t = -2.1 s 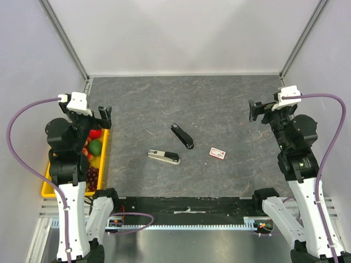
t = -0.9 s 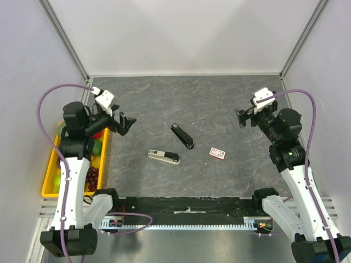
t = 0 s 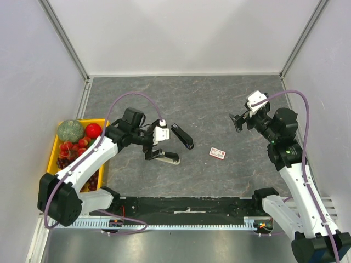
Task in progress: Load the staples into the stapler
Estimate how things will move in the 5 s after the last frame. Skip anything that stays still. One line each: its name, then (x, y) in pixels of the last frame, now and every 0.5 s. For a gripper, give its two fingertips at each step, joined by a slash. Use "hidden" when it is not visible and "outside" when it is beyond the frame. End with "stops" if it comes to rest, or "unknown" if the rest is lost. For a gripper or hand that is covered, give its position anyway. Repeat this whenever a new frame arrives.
beige and black stapler: (164, 157) (164, 157) (164, 157) (164, 158) (165, 158) (169, 158) (170, 156) (172, 154) stops
robot's left gripper: (164, 137)/(165, 155) (168, 145)/(167, 161) (171, 151)/(169, 162) (172, 155)/(171, 160) (172, 155)/(171, 160) (172, 154)/(171, 159) (172, 153)/(172, 158) (173, 149)/(173, 155) stops
robot's right gripper: (230, 113)/(247, 100) (230, 115)/(246, 101) (230, 115)/(246, 102) (230, 116)/(246, 102) (230, 116)/(246, 102) (228, 118)/(243, 103) (218, 138)/(225, 119) (200, 153)/(201, 134) (188, 158)/(189, 140) (184, 156)/(184, 142) (181, 156)/(181, 146)

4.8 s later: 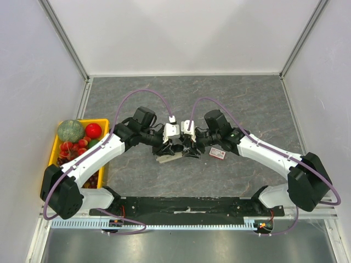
beige and black stapler: (173, 153) (173, 153) (173, 153) (185, 156) (205, 157) (206, 158) (207, 157) (208, 157) (200, 155) (189, 151) (188, 150)
robot's left gripper: (175, 149)/(175, 154) (176, 149)/(176, 154) (176, 149)/(176, 154) (179, 147)/(179, 155) (180, 148)/(180, 156) (173, 153)/(173, 161) (168, 154)/(169, 162) (168, 154)/(169, 162) (171, 150)/(173, 158) (182, 143)/(181, 151) (183, 145)/(182, 151)
robot's right gripper: (182, 155)/(182, 145) (180, 156)/(180, 148) (180, 155)/(180, 149) (180, 153)/(180, 148) (183, 147)/(183, 147) (188, 151)/(190, 141) (193, 154)/(194, 145) (197, 157)/(198, 151) (189, 153)/(189, 146) (182, 148)/(182, 142) (183, 149)/(184, 142)

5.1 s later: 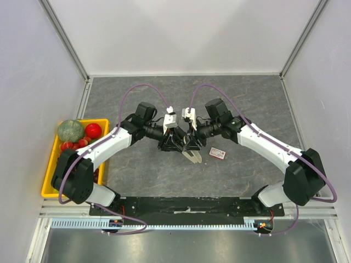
beige and black stapler: (188, 150) (188, 149) (182, 142) (177, 139) (172, 141) (168, 143) (164, 142) (152, 133) (154, 138) (162, 150) (165, 151)
robot's left gripper: (183, 145)/(182, 151) (183, 144)/(183, 148) (170, 132)/(171, 136) (157, 123)/(158, 128) (152, 122)/(153, 127) (151, 130)/(152, 135) (150, 123)/(151, 128) (142, 110)/(144, 115) (145, 117)/(146, 123) (157, 128)/(157, 133) (161, 129)/(160, 135)
robot's right gripper: (183, 148)/(184, 142) (185, 147)/(185, 140) (196, 138)/(197, 131) (197, 145)/(198, 138) (196, 152)/(196, 145) (190, 153)/(191, 143) (190, 160)/(191, 151) (189, 165)/(189, 152) (186, 155)/(186, 141) (171, 147)/(172, 136) (167, 150)/(167, 139)

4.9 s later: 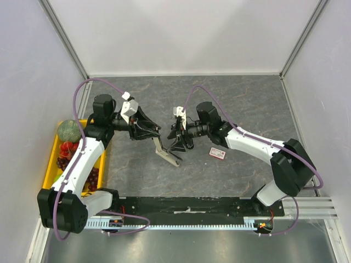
beige and black stapler: (165, 151) (166, 152) (166, 153) (166, 153) (167, 150) (167, 147) (168, 144) (174, 148) (177, 151) (171, 152) (168, 154)
robot's left gripper: (161, 129)/(160, 135) (162, 130)/(161, 135) (162, 130)/(161, 136) (160, 131)/(159, 136) (155, 129)/(155, 134) (149, 127)/(149, 132) (148, 123)/(149, 129) (148, 126)/(150, 132) (149, 127)/(150, 134) (147, 126)/(149, 133) (145, 127)/(147, 134)
robot's right gripper: (167, 150)/(167, 139) (165, 157)/(164, 146) (163, 153)/(163, 153) (166, 154)/(166, 153) (167, 151)/(167, 149) (168, 146)/(169, 144) (171, 144)/(172, 142) (177, 148)/(178, 147) (180, 152)/(181, 150) (173, 153)/(174, 151) (169, 157)/(173, 149)

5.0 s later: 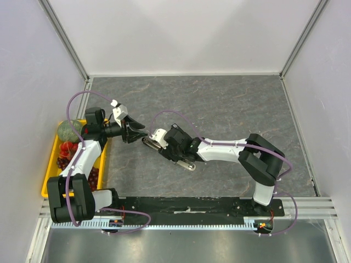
robot's left gripper: (145, 127)/(147, 134) (146, 121)/(148, 129) (154, 119)/(156, 127) (177, 117)/(177, 126) (191, 138)/(186, 146) (191, 137)/(187, 144) (191, 139)/(188, 144) (192, 129)/(192, 134) (194, 125)/(194, 130) (193, 127)/(194, 132) (193, 128)/(193, 132)
robot's right gripper: (169, 157)/(173, 149) (183, 127)/(190, 119) (191, 137)/(197, 129) (209, 127)/(217, 120) (224, 120)/(233, 115) (222, 122)/(230, 117) (222, 123)/(230, 117) (213, 133)/(217, 126) (201, 139)/(204, 129) (196, 137)/(198, 127) (192, 135)/(193, 130)

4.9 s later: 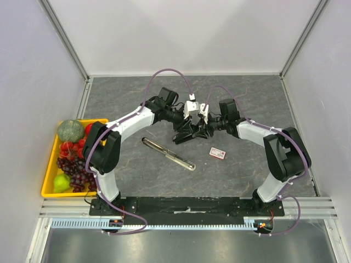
black stapler: (188, 134) (184, 131) (178, 126) (178, 131) (179, 134) (181, 134) (182, 128) (186, 123) (192, 124) (195, 126) (194, 129)
robot's left gripper: (193, 128)/(193, 132) (187, 124)/(187, 128) (174, 113)/(175, 117) (173, 115)/(174, 119) (182, 125)/(183, 129) (185, 125)/(186, 129) (183, 121)/(184, 126) (165, 106)/(165, 106) (182, 103)/(183, 110) (201, 118)/(200, 134) (200, 126)/(200, 130)
robot's right gripper: (193, 135)/(193, 129) (191, 131)/(191, 125) (194, 130)/(195, 127) (198, 132)/(198, 132) (192, 129)/(192, 120) (186, 136)/(186, 128) (186, 132)/(186, 131) (197, 125)/(198, 124) (199, 122)/(200, 120) (197, 129)/(198, 127) (197, 129)/(197, 128)

